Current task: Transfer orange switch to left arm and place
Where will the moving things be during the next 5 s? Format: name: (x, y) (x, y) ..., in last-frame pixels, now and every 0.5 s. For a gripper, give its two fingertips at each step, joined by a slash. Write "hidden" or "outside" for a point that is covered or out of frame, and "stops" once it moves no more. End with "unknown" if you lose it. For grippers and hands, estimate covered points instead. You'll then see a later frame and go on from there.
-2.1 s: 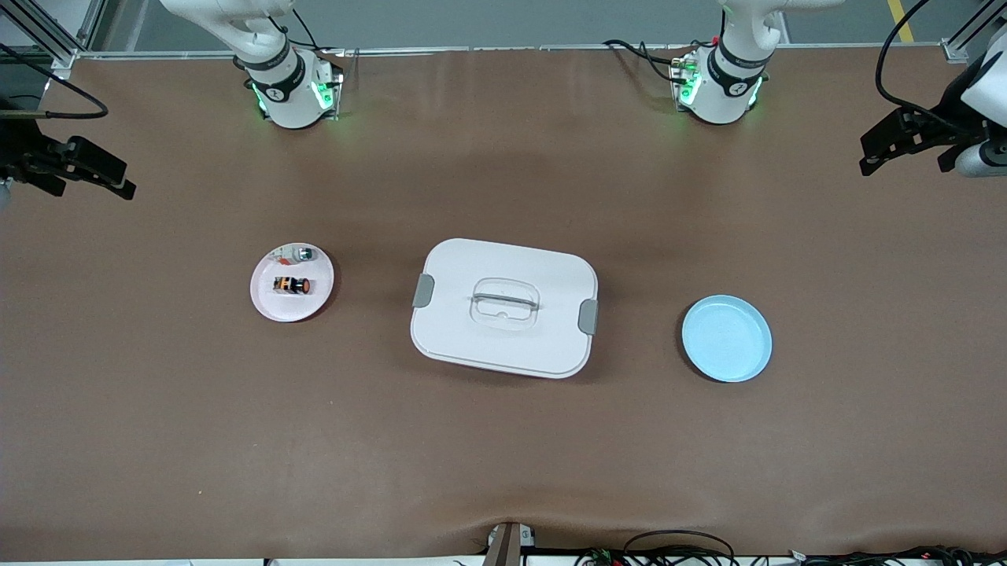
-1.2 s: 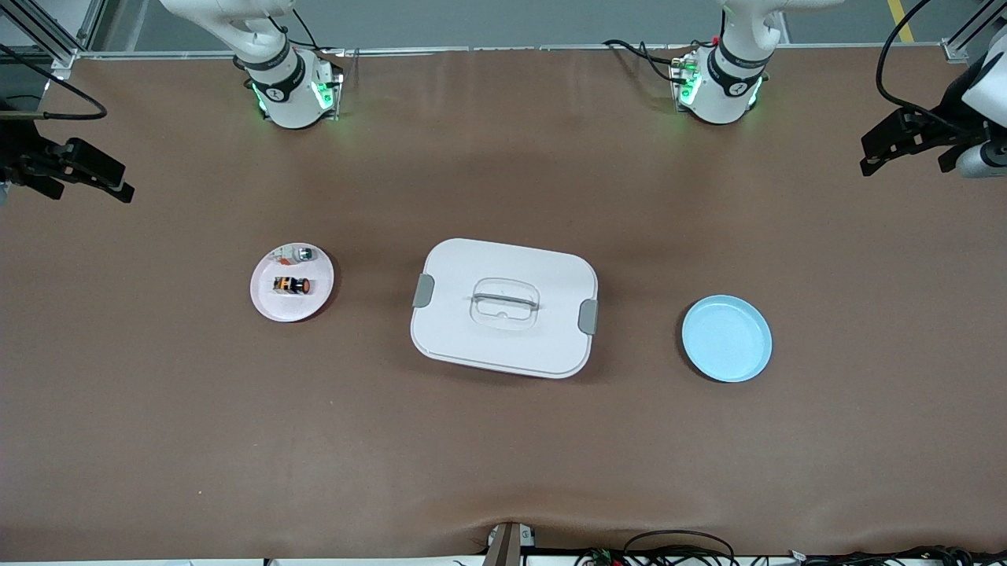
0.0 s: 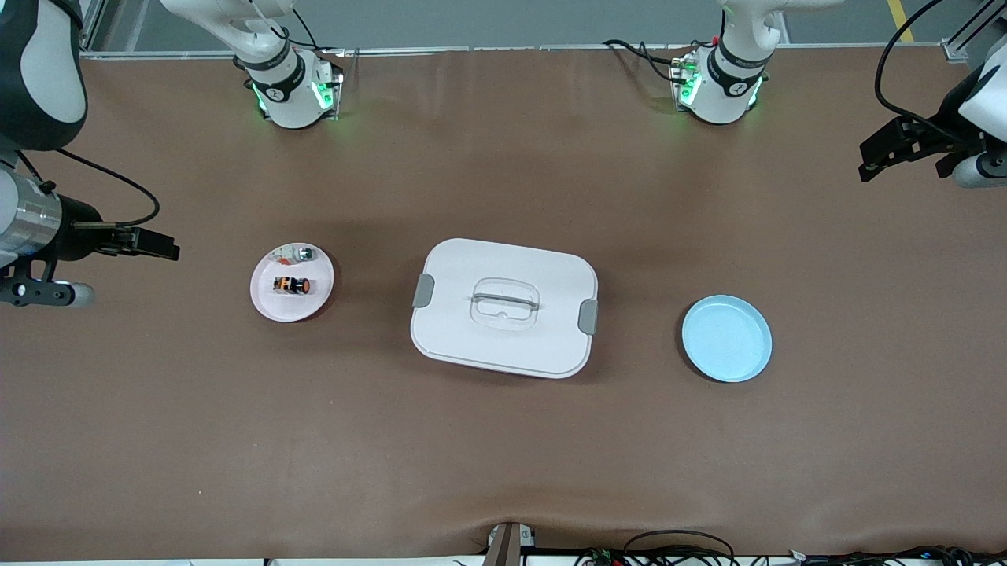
orange and black switch: (291, 285) (291, 285) (291, 285) (291, 285) (291, 285) (291, 285) (291, 284) (292, 283) (294, 282) (302, 279) (324, 273)
robot's left gripper: (864, 176)/(935, 172) (877, 175)/(948, 170) (877, 173)/(948, 167) (876, 175)/(947, 170) (881, 178)/(951, 171) (881, 178)/(951, 171) (894, 177)/(964, 169) (902, 178)/(973, 169) (890, 186)/(960, 179) (852, 202)/(920, 199) (814, 205)/(882, 208)
robot's right gripper: (119, 250)/(175, 254) (175, 274)/(224, 277) (220, 280)/(264, 282) (240, 282)/(282, 283) (258, 284)/(297, 285) (261, 286)/(301, 287) (266, 285)/(305, 286) (268, 284)/(306, 286) (273, 284)/(302, 286) (285, 272)/(312, 277) (298, 260)/(324, 272)

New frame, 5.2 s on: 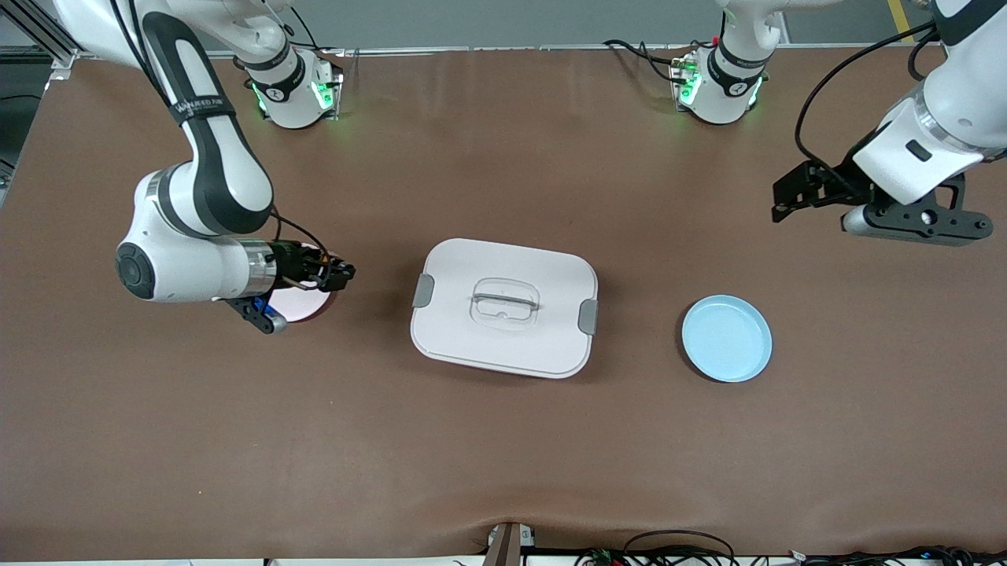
orange and black switch: (335, 270) (386, 253) (438, 242) (498, 247) (519, 251) (533, 255) (545, 258) (552, 263) (578, 282) (646, 300) (720, 305)
robot's left gripper: (776, 216)/(840, 224) (705, 241)/(760, 258) (638, 254)/(683, 274) (595, 240)/(640, 256) (558, 244)/(598, 257) (534, 244)/(572, 257) (531, 246)/(562, 257) (536, 250)/(556, 258) (558, 267)/(581, 275) (634, 276)/(657, 283) (724, 286)/(746, 298)
robot's right gripper: (326, 254)/(351, 271) (382, 234)/(404, 262) (437, 219)/(450, 258) (505, 229)/(513, 272) (544, 239)/(548, 282) (554, 240)/(556, 285) (561, 244)/(563, 289) (563, 246)/(565, 291) (561, 239)/(563, 299) (505, 229)/(523, 282) (379, 222)/(426, 249)

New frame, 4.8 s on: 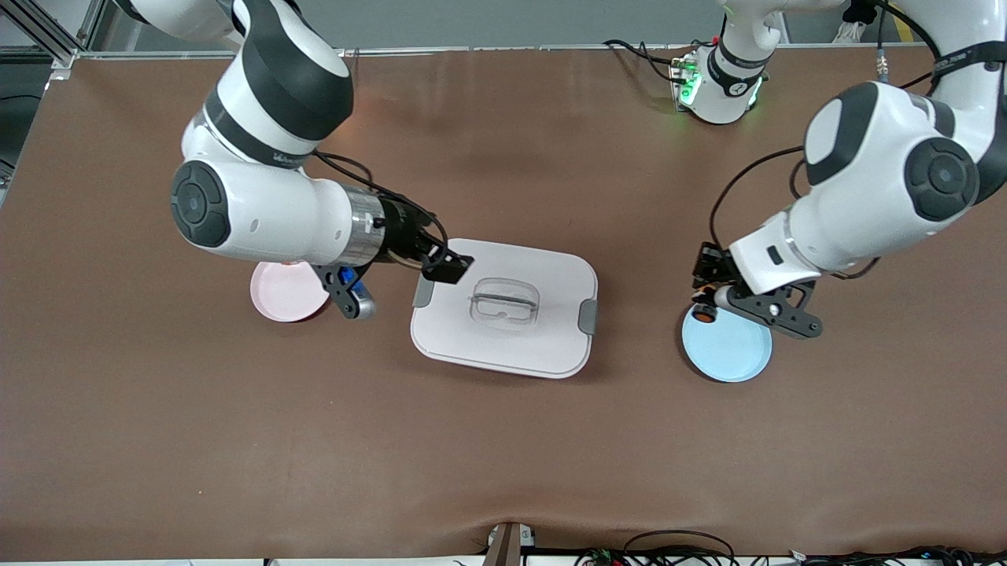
orange and black switch: (705, 305) (745, 306) (762, 314) (759, 328) (748, 330) (734, 329) (728, 332) stops
robot's left gripper: (698, 283)/(721, 293) (752, 285)/(770, 300) (779, 297)/(792, 315) (770, 324)/(776, 344) (759, 327)/(760, 346) (741, 326)/(741, 344) (738, 329)/(738, 346) (734, 329)/(735, 350) (750, 315)/(759, 356) (788, 293)/(809, 338) (811, 270)/(848, 313)
robot's right gripper: (431, 220)/(467, 260) (278, 233)/(335, 244) (238, 243)/(296, 251) (163, 255)/(227, 255) (90, 243)/(153, 241) (85, 242)/(149, 240) (65, 232)/(130, 234) (53, 218)/(120, 219) (70, 212)/(135, 211) (70, 221)/(135, 218) (65, 225)/(131, 223)

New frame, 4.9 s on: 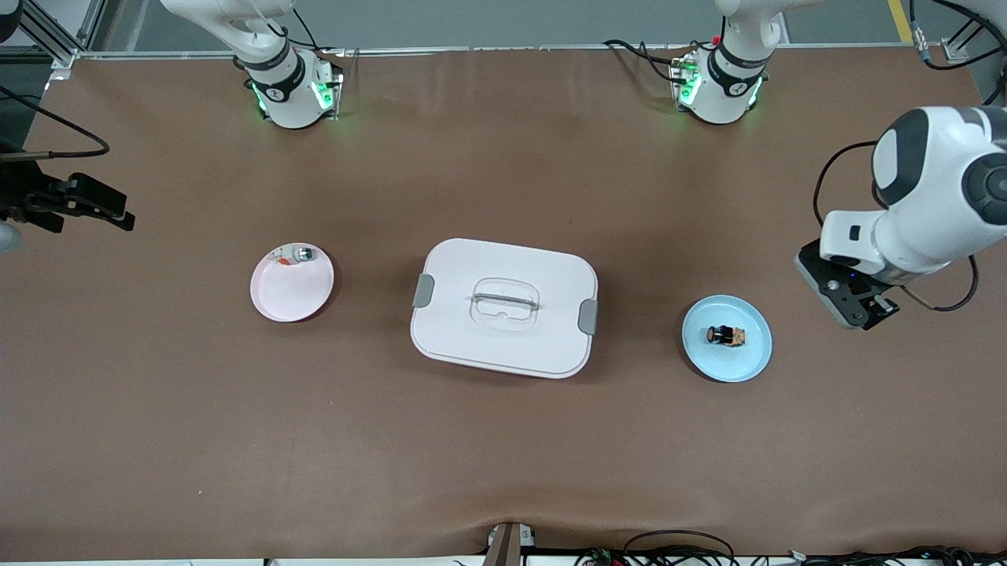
robot's left gripper: (807, 273)/(842, 316) (825, 252)/(874, 290) (833, 243)/(895, 263) (814, 240)/(875, 239) (858, 239)/(924, 233) (872, 225)/(939, 219) (878, 202)/(949, 195) (854, 185)/(925, 181) (846, 163)/(916, 160) stops

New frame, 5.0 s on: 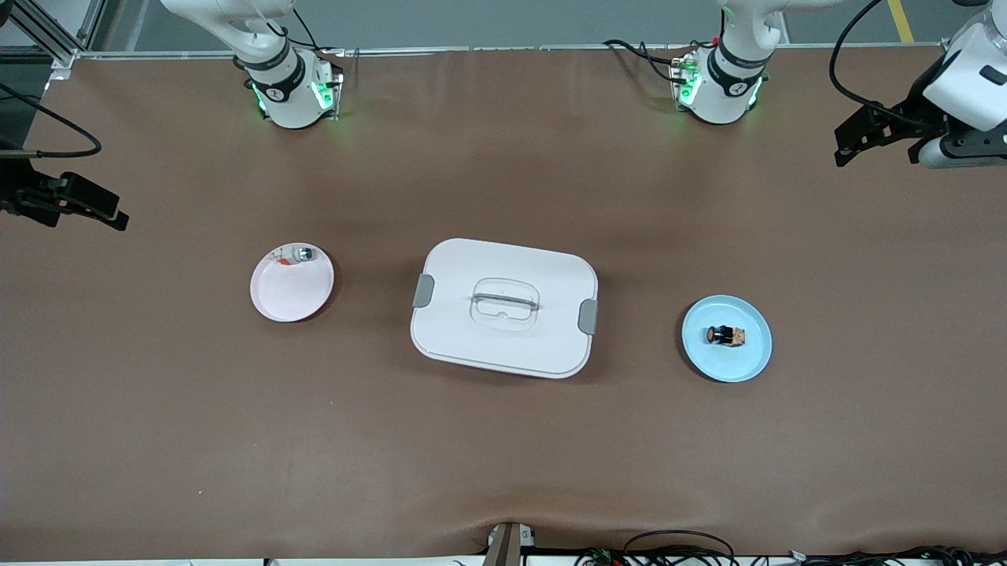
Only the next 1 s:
robot's left gripper: (839, 161)/(907, 158) (855, 172)/(925, 167) (855, 174)/(926, 170)

